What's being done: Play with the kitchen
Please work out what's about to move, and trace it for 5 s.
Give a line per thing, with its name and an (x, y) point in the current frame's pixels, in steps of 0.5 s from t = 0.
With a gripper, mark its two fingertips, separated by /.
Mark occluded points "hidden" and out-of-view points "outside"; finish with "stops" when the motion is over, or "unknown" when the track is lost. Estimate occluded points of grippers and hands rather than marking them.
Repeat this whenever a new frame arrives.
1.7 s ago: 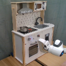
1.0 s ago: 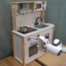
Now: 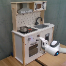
white oven door with window: (33, 50) (33, 50) (33, 50) (33, 50) (33, 50) (34, 51) (34, 51) (35, 52) (36, 53) (36, 53) (37, 54)
gripper: (37, 40)/(36, 45) (39, 40)/(39, 45) (38, 40)/(38, 45) (36, 40)/(37, 45) (35, 40)/(35, 45) (35, 41)/(35, 43) (36, 42)/(36, 42) (37, 44)/(37, 44) (38, 45)/(38, 45) (39, 46)/(39, 46) (39, 43)/(39, 48)

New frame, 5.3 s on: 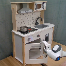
gripper: (40, 43)/(39, 48) (39, 44)/(39, 49) (38, 45)/(38, 50) (37, 44)/(37, 49) (36, 42)/(36, 47) (35, 39)/(36, 44) (35, 36)/(36, 41) (35, 33)/(37, 37) (35, 30)/(37, 34) (35, 27)/(38, 31) (35, 26)/(39, 30)

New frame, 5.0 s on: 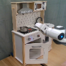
gripper: (35, 26)/(39, 30) (36, 25)/(40, 29) (37, 25)/(41, 29) (38, 25)/(43, 28) (39, 26)/(45, 29) (40, 27)/(46, 29) (41, 29)/(48, 30) (43, 31)/(49, 32) (44, 34)/(50, 34) (44, 36)/(50, 36) (44, 37)/(50, 37)

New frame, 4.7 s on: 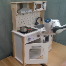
white oven door with window: (37, 54) (37, 54) (37, 54) (37, 54) (37, 54) (37, 54) (37, 54) (37, 54) (37, 55) (37, 56) (37, 56)
gripper: (44, 36)/(50, 36) (44, 37)/(50, 37) (47, 37)/(47, 37) (46, 39)/(46, 39) (46, 41)/(46, 41) (45, 42)/(45, 42) (45, 44)/(45, 44) (45, 46)/(45, 46) (46, 48)/(46, 48) (47, 50)/(47, 50) (47, 51)/(47, 51)

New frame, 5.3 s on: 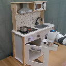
gripper: (47, 52)/(47, 52) (47, 52)/(47, 52) (46, 51)/(47, 52) (43, 49)/(49, 52) (42, 46)/(48, 49) (42, 44)/(48, 47) (43, 42)/(49, 45) (45, 40)/(51, 43) (48, 37)/(53, 40) (50, 35)/(56, 38) (51, 33)/(57, 36)

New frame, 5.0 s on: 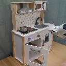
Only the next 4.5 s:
gripper: (51, 33)/(57, 36) (51, 32)/(57, 34) (50, 30)/(56, 33) (49, 30)/(55, 32) (48, 29)/(53, 31) (46, 30)/(52, 31) (45, 31)/(50, 32) (44, 32)/(49, 32) (44, 32)/(49, 32) (43, 32)/(48, 32)

